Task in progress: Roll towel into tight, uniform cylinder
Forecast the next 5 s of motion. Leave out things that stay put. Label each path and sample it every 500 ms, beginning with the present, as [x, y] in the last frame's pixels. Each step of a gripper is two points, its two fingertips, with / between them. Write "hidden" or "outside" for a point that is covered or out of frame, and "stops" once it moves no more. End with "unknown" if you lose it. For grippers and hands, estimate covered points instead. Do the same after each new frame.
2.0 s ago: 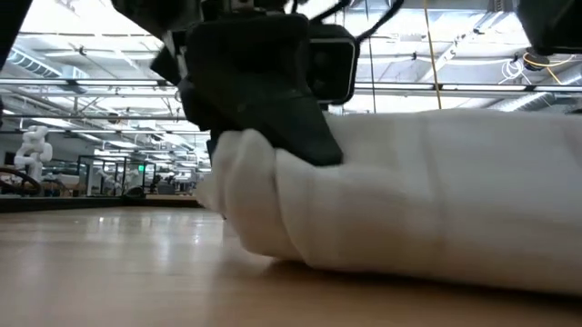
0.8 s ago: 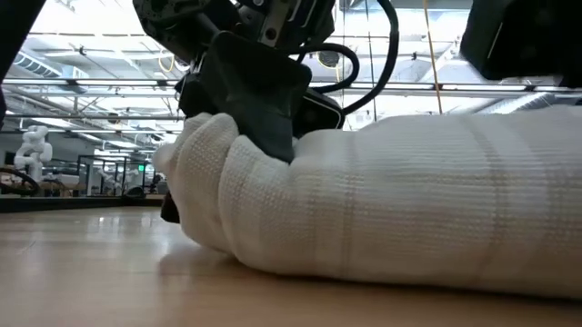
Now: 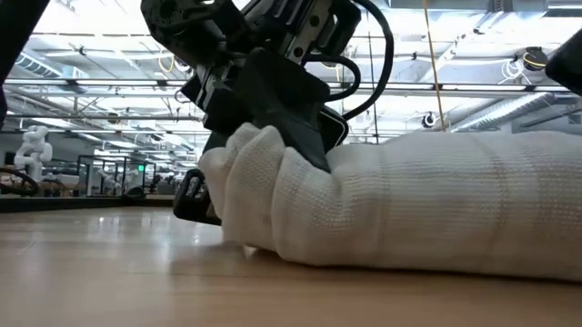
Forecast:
rolled white striped towel: [414, 202] [420, 202] [434, 205] [423, 186] [414, 191] [410, 193] [406, 199] [405, 211] [403, 212] [400, 203] [398, 205]
robot's left gripper: [296, 200]/[312, 176] [307, 194]/[325, 171] [336, 195]/[352, 172] [326, 153]/[353, 93] [286, 85]/[284, 38] [324, 39]/outside [341, 120]/[317, 93] [337, 181]/[324, 188] [325, 186]/[318, 182] [307, 91]/[265, 47] [320, 141]/[292, 136]
robot's right gripper: outside outside/[564, 192] outside/[561, 233] outside/[574, 252] outside/[578, 254] outside/[569, 265] outside/[568, 271] outside/[568, 272] outside/[563, 272] outside/[567, 274] [558, 268]/[539, 269]

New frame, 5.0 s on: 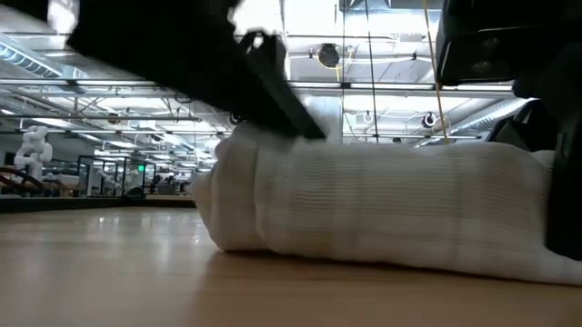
robot's left gripper: [324, 133]/[298, 123] [327, 194]/[313, 213] [319, 230]/[317, 231] [326, 229]/[329, 218] [323, 221]/[330, 203] [319, 225]/[326, 208] [323, 225]/[330, 209] [309, 237]/[315, 225] [285, 233]/[299, 205] [291, 87]/[251, 45] [298, 158]/[274, 184]
robot's right gripper: [562, 269]/[543, 269] [545, 266]/[529, 266] [554, 262]/[524, 261] outside/[547, 147] outside/[539, 134] outside/[514, 171] outside/[505, 205] outside/[501, 246] [551, 261]/[524, 258] [542, 258]/[526, 258] [507, 251]/[496, 252]

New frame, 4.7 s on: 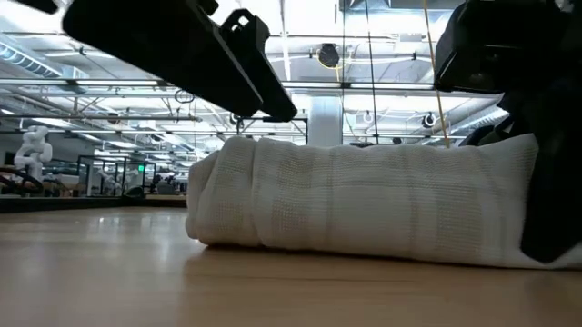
rolled white striped towel: [393, 201] [396, 205] [400, 209] [388, 203] [378, 198] [378, 196] [379, 194] [377, 195] [372, 197] stops
robot's left gripper: [292, 115]/[255, 107] [304, 170]/[282, 198] [289, 223]/[262, 251] [275, 232]/[268, 231] [272, 212]/[270, 198] [281, 205]/[284, 185] [282, 193]/[284, 169] [285, 196]/[288, 173] [273, 206]/[274, 185] [273, 207]/[275, 187] [269, 210]/[271, 189]
robot's right gripper: [524, 254]/[510, 254] [506, 250]/[495, 251] [511, 252]/[499, 253] [537, 225]/[502, 230] [561, 124]/[499, 149] outside/[494, 147] outside/[483, 172] [564, 229]/[466, 215] [523, 213]/[449, 205] [500, 224]/[450, 216] [543, 188]/[468, 197]

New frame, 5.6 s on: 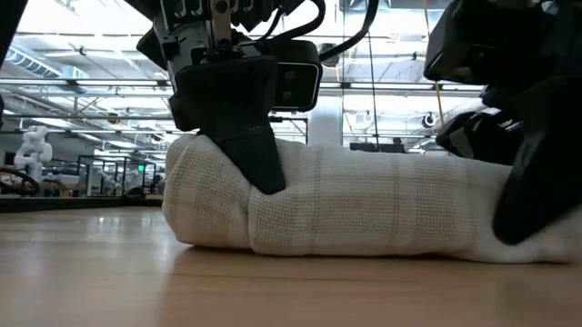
rolled white striped towel: [373, 202] [364, 184] [366, 190] [364, 192] [361, 192] [358, 192] [354, 194] [354, 196] [361, 197] [363, 189] [365, 184]
robot's left gripper: [273, 211]/[275, 192] [259, 165]/[257, 132] [248, 165]/[250, 132] [198, 190]/[195, 130] [221, 118]/[191, 72] [206, 60]/[128, 10] [278, 113]/[246, 115] [279, 166]/[255, 198] [280, 208]/[270, 228] [275, 210]/[272, 207] [284, 183]/[282, 166]
robot's right gripper: [503, 240]/[465, 235] [547, 246]/[536, 250] [526, 214]/[514, 226] [530, 212]/[519, 224] [515, 204]/[504, 216] [507, 214]/[499, 227] [473, 199]/[468, 213] [460, 193]/[455, 207] [468, 190]/[462, 207] [464, 94]/[444, 153] [517, 51]/[463, 128]

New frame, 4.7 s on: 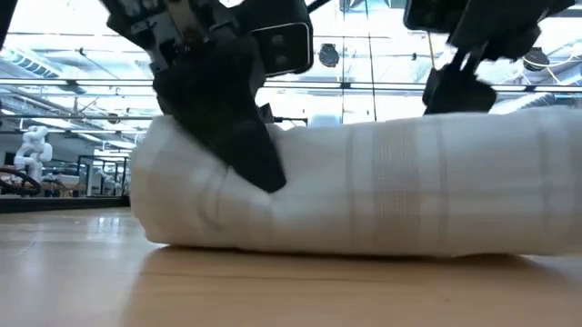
rolled white striped towel: [364, 186] [365, 182] [357, 185] [346, 190] [338, 192] [331, 192] [318, 192] [325, 192] [322, 196] [315, 194] [303, 192]
robot's left gripper: [278, 198]/[274, 187] [283, 176]/[283, 157] [281, 184]/[284, 164] [253, 197]/[257, 163] [215, 115]/[198, 58] [221, 61]/[190, 5] [242, 106]/[206, 88] [262, 131]/[247, 135] [271, 186]/[263, 206] [260, 200]/[256, 206] [250, 180]/[244, 181]
robot's right gripper: [460, 51]/[433, 117] [569, 88]/[485, 156] [513, 198]/[468, 217] [475, 212]/[463, 221] [467, 213]/[460, 220] [454, 211]/[449, 220] [441, 209]/[439, 219] [439, 200]/[438, 211] [426, 192]/[426, 204] [417, 129]/[413, 189] [457, 63]/[420, 118]

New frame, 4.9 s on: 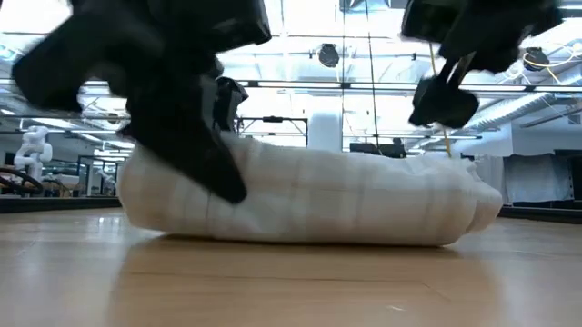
rolled white striped towel: [309, 193] [279, 190] [250, 188] [229, 186] [222, 184] [215, 182] [239, 181] [270, 181] [301, 180] [313, 183] [309, 183]
robot's left gripper: [247, 192]/[239, 197] [244, 161]/[241, 155] [224, 165]/[219, 158] [187, 180]/[178, 177] [188, 177]/[179, 173] [145, 102]/[129, 80] [139, 186]/[129, 187] [174, 196]/[166, 197] [205, 224]/[193, 236] [224, 173]/[216, 179] [210, 36]/outside
robot's right gripper: [442, 62]/[414, 124] [471, 112]/[410, 146] [393, 191]/[367, 195] [375, 187]/[354, 191] [349, 226]/[341, 230] [369, 237]/[363, 240] [426, 215]/[418, 221] [430, 206]/[424, 215] [425, 185]/[419, 196] [438, 185]/[431, 197] [426, 184]/[422, 196]

